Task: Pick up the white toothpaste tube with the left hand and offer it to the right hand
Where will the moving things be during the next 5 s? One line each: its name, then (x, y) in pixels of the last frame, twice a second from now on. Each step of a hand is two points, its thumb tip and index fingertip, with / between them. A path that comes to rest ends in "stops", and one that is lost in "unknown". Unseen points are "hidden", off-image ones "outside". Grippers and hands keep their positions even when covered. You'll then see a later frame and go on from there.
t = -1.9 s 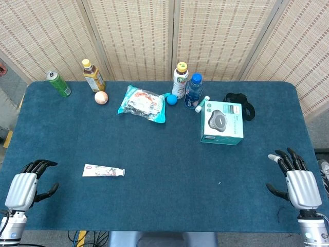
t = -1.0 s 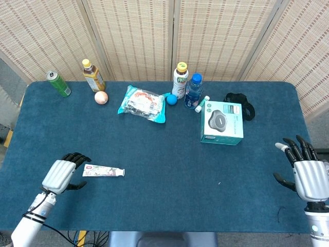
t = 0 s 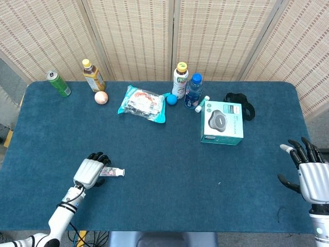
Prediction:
white toothpaste tube: (103, 171) (103, 171) (103, 171) (103, 172) (103, 171) (103, 170) (104, 170) (110, 167) (121, 164) (130, 164) (135, 168)
left robot hand: (104, 180)/(110, 164) (106, 180)/(111, 166) (107, 179)/(110, 167) (106, 178)/(109, 168) (105, 177)/(108, 168) (106, 175)/(108, 166) (107, 174)/(108, 166) (111, 171)/(115, 163) (122, 168)/(125, 161) (131, 168)/(133, 161) (137, 171)/(139, 163)
right robot hand: (278, 175)/(281, 146) (280, 176)/(283, 147) (281, 177)/(285, 148) (282, 178)/(285, 148) (281, 178)/(285, 149) (280, 179)/(284, 149) (280, 179)/(283, 149) (272, 177)/(271, 149) (242, 173)/(233, 149) (205, 175)/(191, 158) (181, 174)/(167, 163)

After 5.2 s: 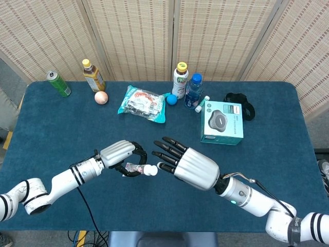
white toothpaste tube: (138, 169) (141, 169) (142, 170) (143, 170) (142, 170) (143, 171) (143, 170) (139, 166) (136, 161) (131, 156) (121, 155)
left robot hand: (139, 173)/(142, 164) (142, 172)/(144, 164) (144, 173)/(145, 164) (144, 172)/(146, 164) (145, 172)/(146, 164) (145, 173)/(146, 164) (144, 171)/(144, 162) (141, 167)/(140, 158) (136, 161)/(136, 152) (131, 158)/(129, 150) (120, 157)/(119, 151)
right robot hand: (172, 173)/(158, 165) (160, 171)/(149, 167) (157, 170)/(147, 165) (156, 169)/(146, 164) (155, 169)/(145, 164) (154, 168)/(145, 163) (155, 166)/(146, 161) (156, 162)/(148, 157) (159, 157)/(152, 152) (171, 152)/(165, 146) (195, 142)/(191, 135)

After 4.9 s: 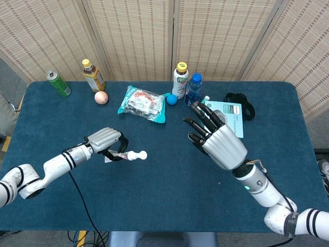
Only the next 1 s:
white toothpaste tube: (123, 156) (112, 149) (111, 149)
left robot hand: (122, 157)/(120, 152) (111, 153)/(114, 146) (102, 148)/(109, 136)
right robot hand: (193, 143)/(189, 135) (204, 140)/(202, 132) (225, 138)/(225, 127)

